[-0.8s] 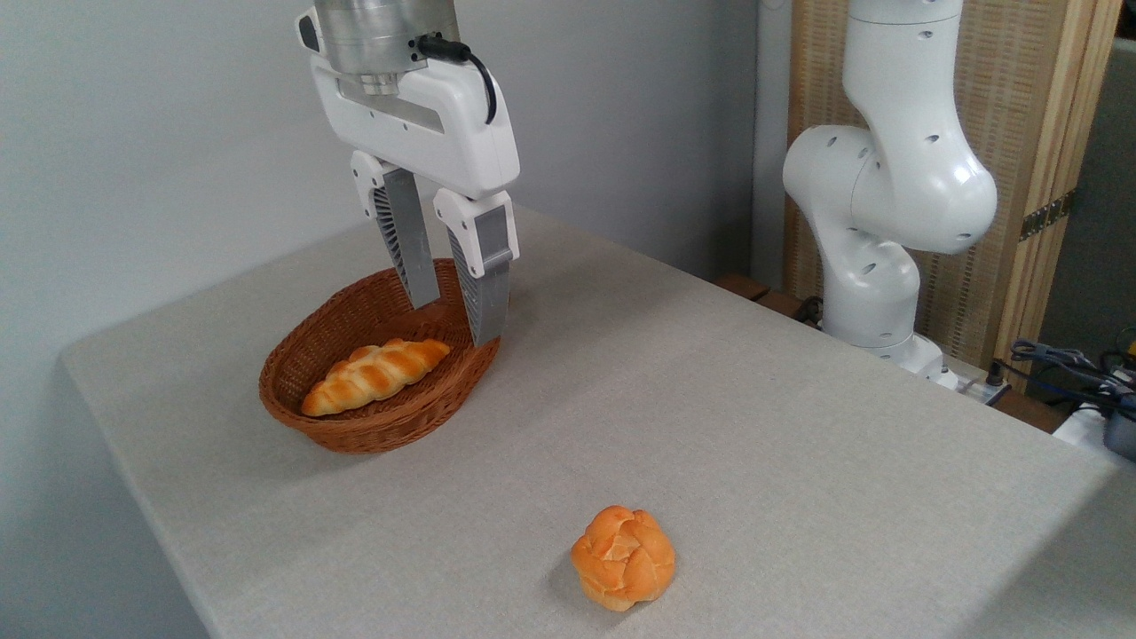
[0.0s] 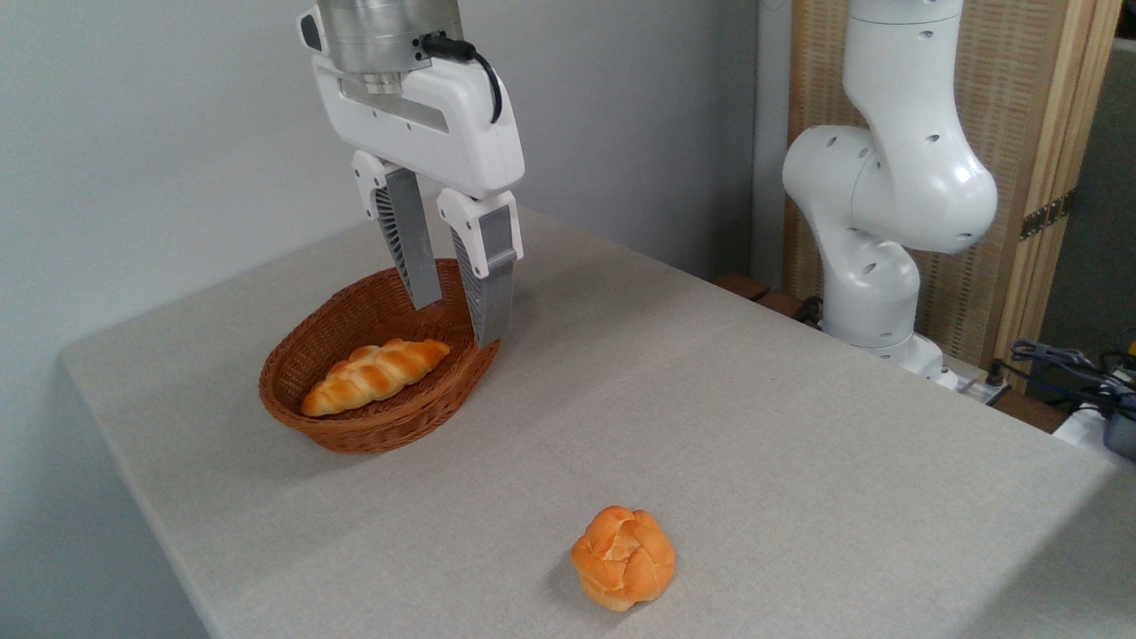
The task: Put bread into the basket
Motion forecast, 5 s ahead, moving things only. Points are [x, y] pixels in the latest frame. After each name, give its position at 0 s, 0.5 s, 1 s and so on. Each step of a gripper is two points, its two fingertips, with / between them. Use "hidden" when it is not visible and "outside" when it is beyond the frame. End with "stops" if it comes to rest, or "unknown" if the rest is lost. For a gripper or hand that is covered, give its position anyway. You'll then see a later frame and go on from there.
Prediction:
round bread roll: [623, 557] [623, 557] [623, 557] [623, 557] [623, 557] [622, 557] [621, 556] [619, 556] [620, 558] [621, 560] [577, 522]
robot gripper: [428, 304]/[488, 344] [436, 306]/[497, 345] [458, 315]/[525, 352] [490, 366]/[564, 409] [518, 433]/[591, 479] [543, 473]/[615, 518] [568, 504]/[639, 548] [593, 536]/[662, 579] [597, 540]/[656, 575] [602, 543]/[650, 571] [561, 502]/[602, 527]

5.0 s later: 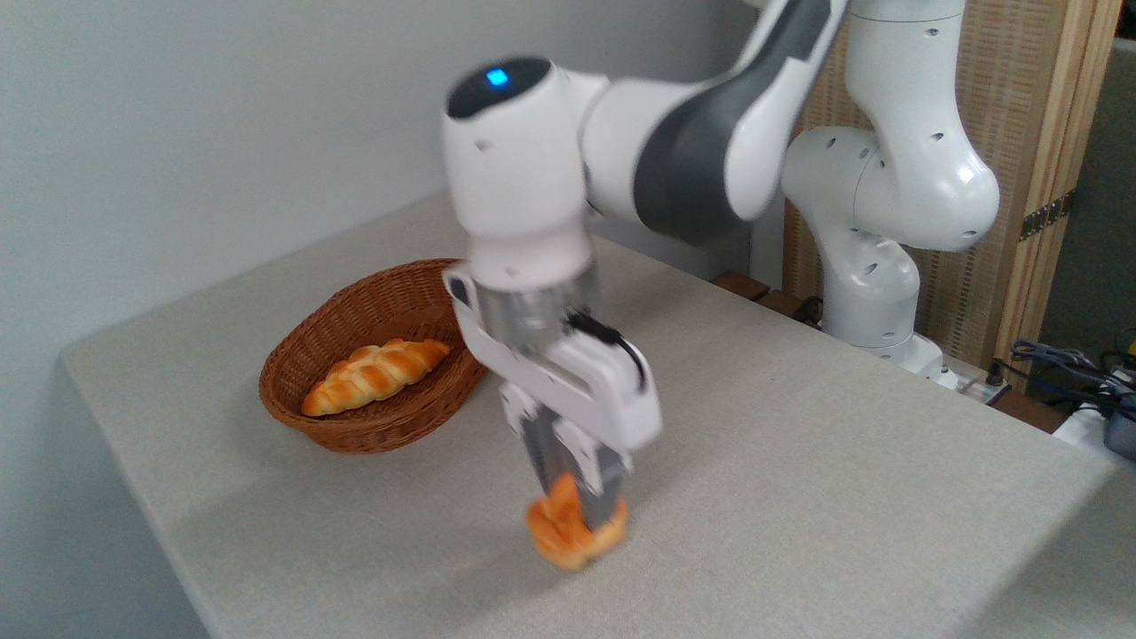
round bread roll: [577, 522] [465, 406] [422, 318] [425, 309] [427, 300] [430, 300] [437, 312] stops
robot gripper: [561, 502]/[602, 527] [449, 390]/[488, 414] [412, 307]/[442, 325] [414, 298]/[443, 319] [416, 289]/[445, 313] [416, 282]/[447, 310] [412, 277]/[449, 312] [409, 278]/[457, 316] [406, 280]/[464, 319] [409, 283]/[473, 324] [419, 290]/[484, 330]

